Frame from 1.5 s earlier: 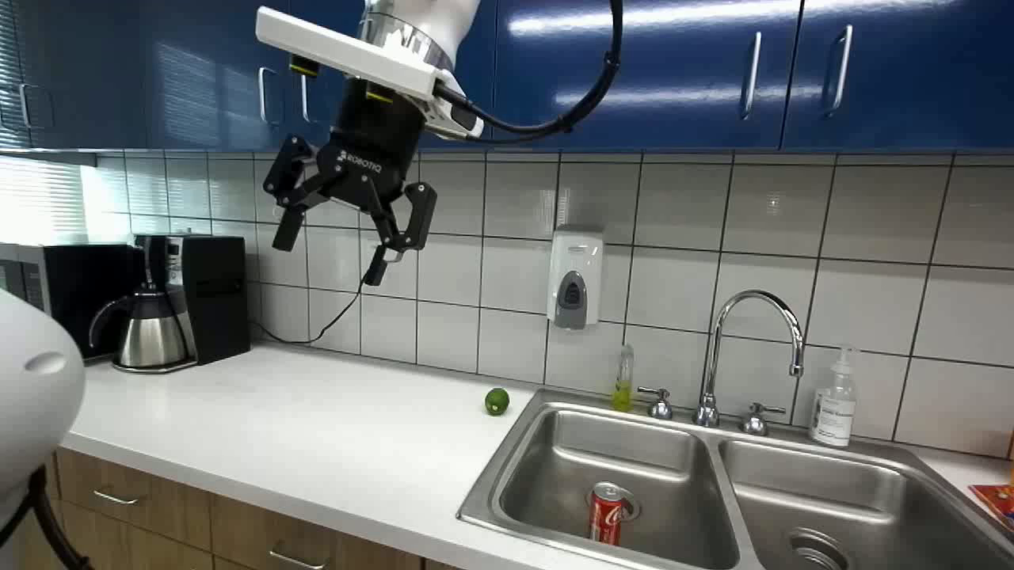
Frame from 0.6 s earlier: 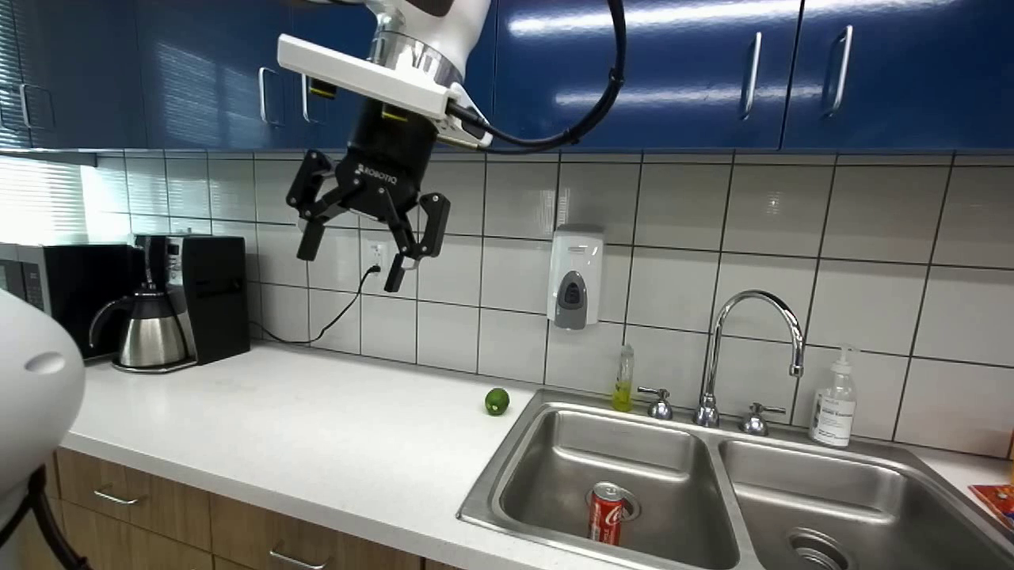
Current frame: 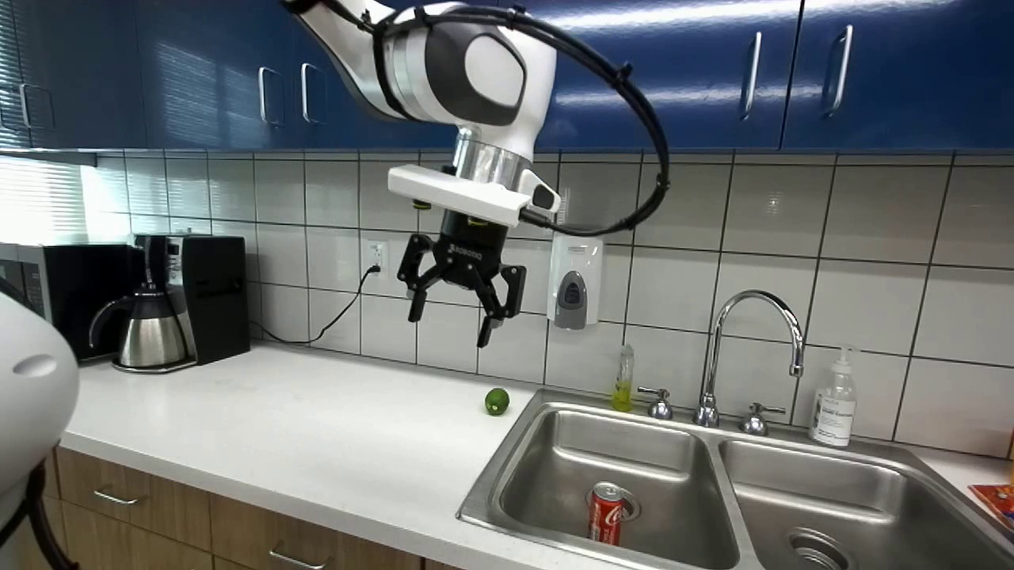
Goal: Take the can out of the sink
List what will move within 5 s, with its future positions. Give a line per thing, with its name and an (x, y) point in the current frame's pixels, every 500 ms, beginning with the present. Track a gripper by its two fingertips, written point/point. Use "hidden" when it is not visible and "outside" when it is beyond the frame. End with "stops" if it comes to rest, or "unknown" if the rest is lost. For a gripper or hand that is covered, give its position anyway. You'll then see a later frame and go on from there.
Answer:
red soda can: (605, 515) (605, 515) (605, 515) (605, 515) (605, 515) (605, 515) (605, 515) (605, 515) (604, 513) (600, 509) (595, 487)
gripper: (479, 343)/(415, 322) (538, 394)/(480, 370) (583, 442)/(528, 417) (613, 467)/(561, 445) (622, 480)/(573, 462) (633, 499)/(583, 482) (629, 517)/(580, 500) (628, 521)/(580, 505) (625, 518)/(581, 504) (618, 516)/(587, 506) (610, 492)/(579, 482)

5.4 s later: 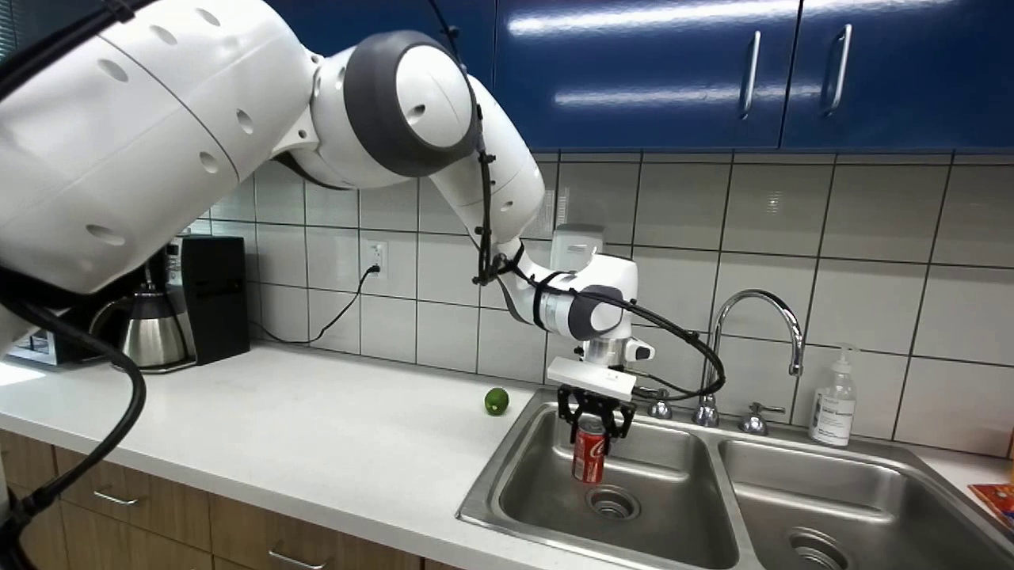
red soda can: (589, 450) (577, 426) (546, 429) (509, 437) (467, 448) (443, 450) stops
gripper: (606, 454)/(576, 445) (595, 429)/(563, 419) (575, 429)/(542, 419) (528, 437)/(494, 428) (486, 446)/(450, 438) (460, 449)/(425, 442) (454, 444)/(420, 439) (457, 452)/(423, 448) (462, 449)/(419, 445) (466, 441)/(414, 436) (462, 422)/(410, 417)

